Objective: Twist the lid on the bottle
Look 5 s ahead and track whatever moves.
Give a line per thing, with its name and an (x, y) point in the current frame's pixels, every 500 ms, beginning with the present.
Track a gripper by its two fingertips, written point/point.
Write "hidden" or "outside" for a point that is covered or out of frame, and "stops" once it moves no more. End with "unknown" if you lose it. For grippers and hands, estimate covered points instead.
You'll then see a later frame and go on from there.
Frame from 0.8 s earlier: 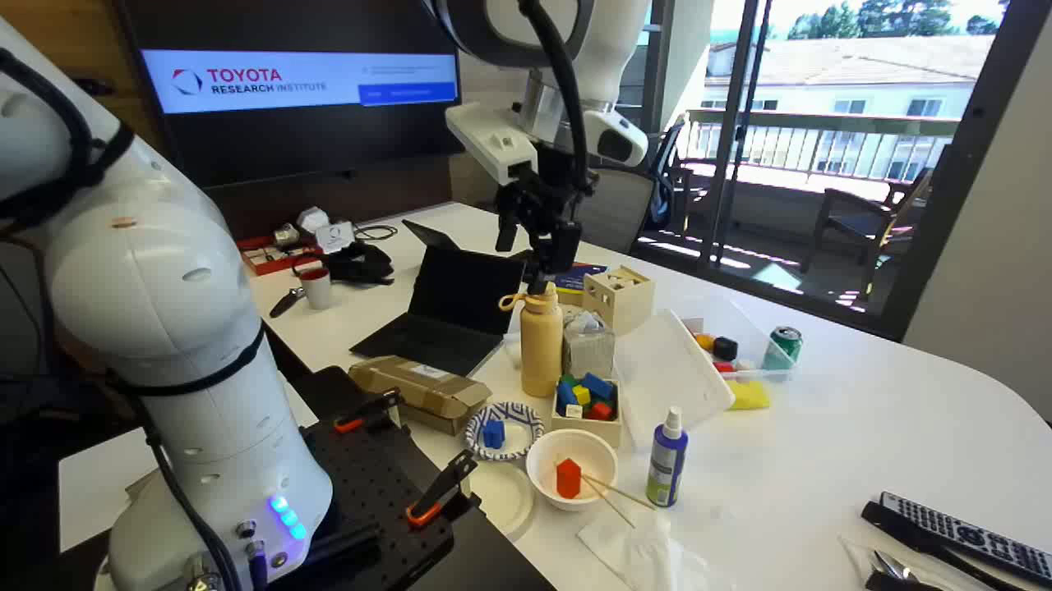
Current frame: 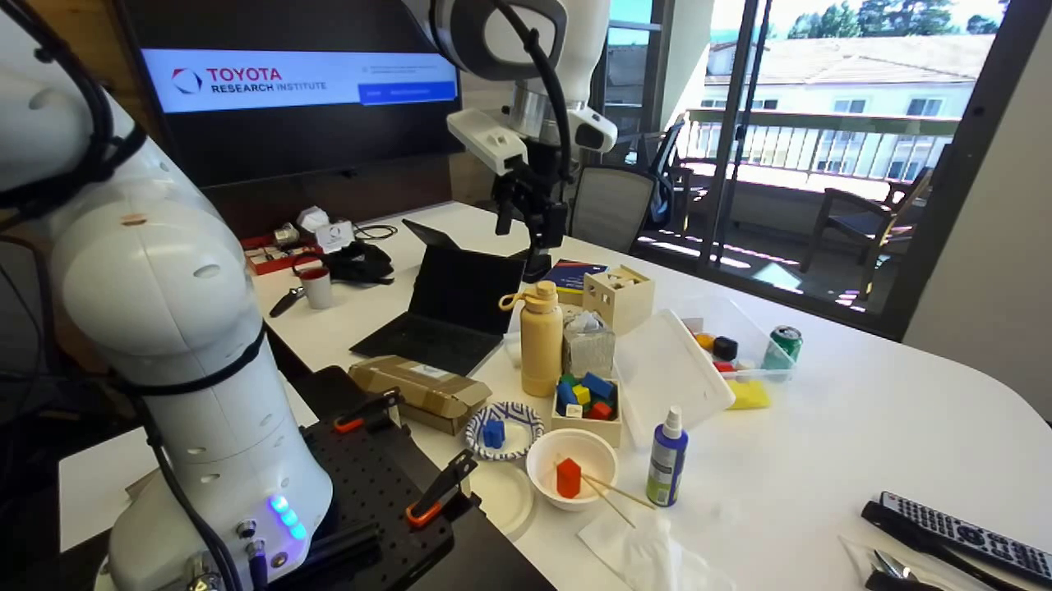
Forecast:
gripper: (534, 266)/(504, 236) (547, 250)/(523, 236) (559, 283)/(540, 271) (559, 292)/(545, 273) (563, 296)/(549, 278) (559, 300)/(544, 282) (565, 303)/(551, 284) (565, 304)/(551, 285) (566, 304)/(550, 286) (566, 302)/(544, 285) (569, 300)/(541, 286)

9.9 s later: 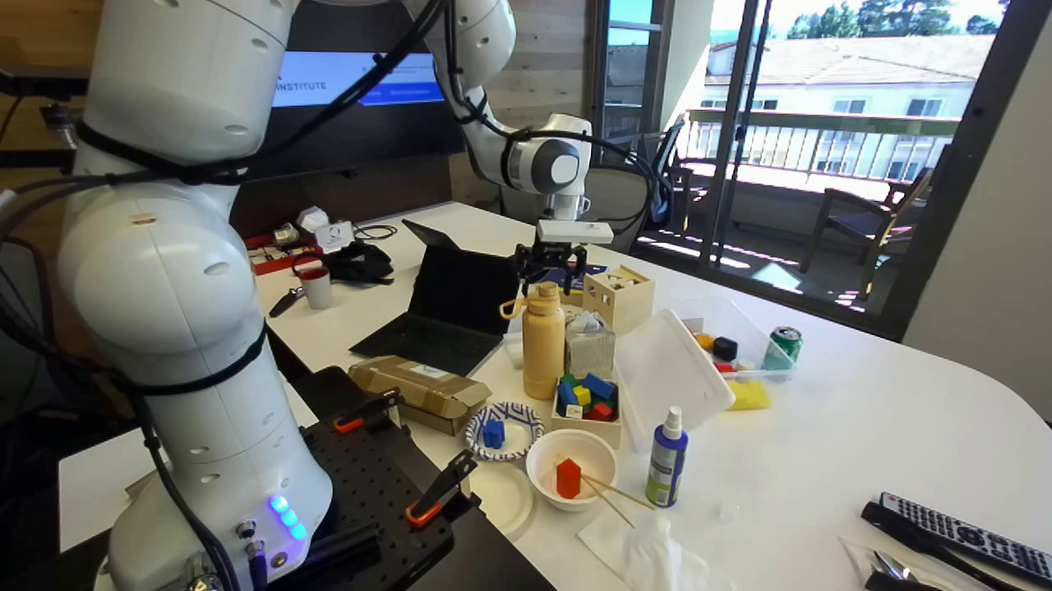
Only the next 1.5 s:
gripper: (565, 293)/(528, 294) (569, 292)/(530, 291) (569, 271)/(527, 266) (558, 254)/(519, 246)

